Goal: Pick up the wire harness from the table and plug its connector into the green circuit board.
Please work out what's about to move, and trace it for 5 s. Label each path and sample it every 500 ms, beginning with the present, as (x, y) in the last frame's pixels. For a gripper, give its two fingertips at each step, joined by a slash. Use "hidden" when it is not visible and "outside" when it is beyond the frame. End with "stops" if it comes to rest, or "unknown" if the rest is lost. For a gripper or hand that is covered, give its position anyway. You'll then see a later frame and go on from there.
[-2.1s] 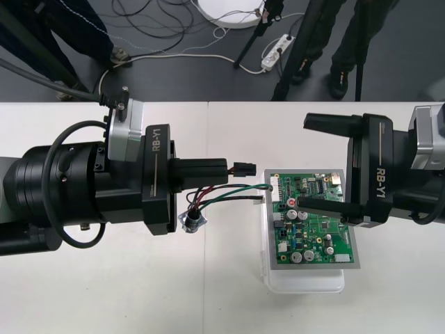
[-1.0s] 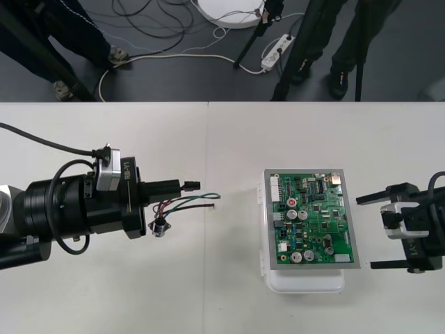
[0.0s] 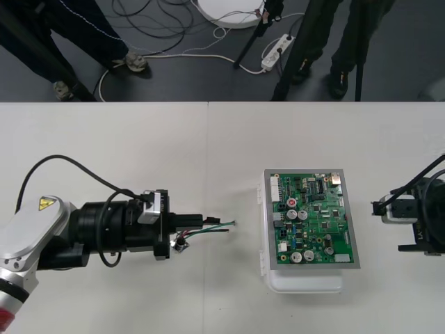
wire harness with black connector and metal button: (198, 232) (216, 234) (229, 231) (238, 226) (242, 229) stops
left gripper: (202, 218)/(202, 224) (223, 221)/(223, 227) (240, 218)/(240, 224) (250, 213)/(250, 219) (254, 218)/(254, 224) (255, 218)/(255, 224) (259, 219)/(259, 225) stops
right gripper: (388, 195)/(398, 248) (375, 194)/(387, 247) (364, 195)/(376, 246) (354, 194)/(365, 244) (348, 194)/(358, 245) (343, 194)/(353, 245) (341, 193)/(351, 244) (340, 195)/(349, 246) stops

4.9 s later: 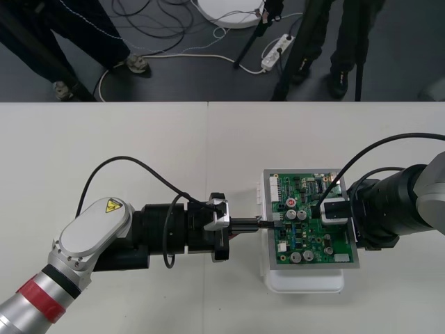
left gripper: (258, 221)/(258, 228) (258, 221)/(258, 227) (260, 220)/(260, 226) (263, 221)/(263, 227) (265, 221)/(265, 227) (265, 221)/(266, 228) (261, 203)/(268, 241) (227, 193)/(241, 243) (181, 197)/(192, 247) (141, 207)/(142, 264) (96, 199)/(91, 259)
right gripper: (339, 195)/(348, 246) (339, 195)/(348, 246) (339, 195)/(348, 246) (339, 195)/(348, 246) (339, 195)/(348, 246) (339, 195)/(348, 246) (340, 189)/(350, 240) (362, 190)/(370, 242) (397, 189)/(404, 245) (404, 183)/(405, 244) (403, 164)/(404, 232)

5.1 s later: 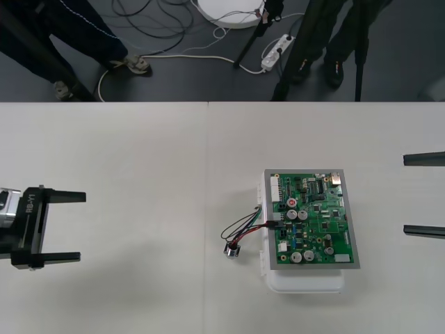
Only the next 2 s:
left gripper: (86, 197)/(81, 257) (52, 186)/(39, 253) (29, 173)/(15, 245) (24, 168)/(10, 240) (24, 168)/(10, 240)
right gripper: (403, 160)/(404, 230) (427, 178)/(432, 248) outside outside outside

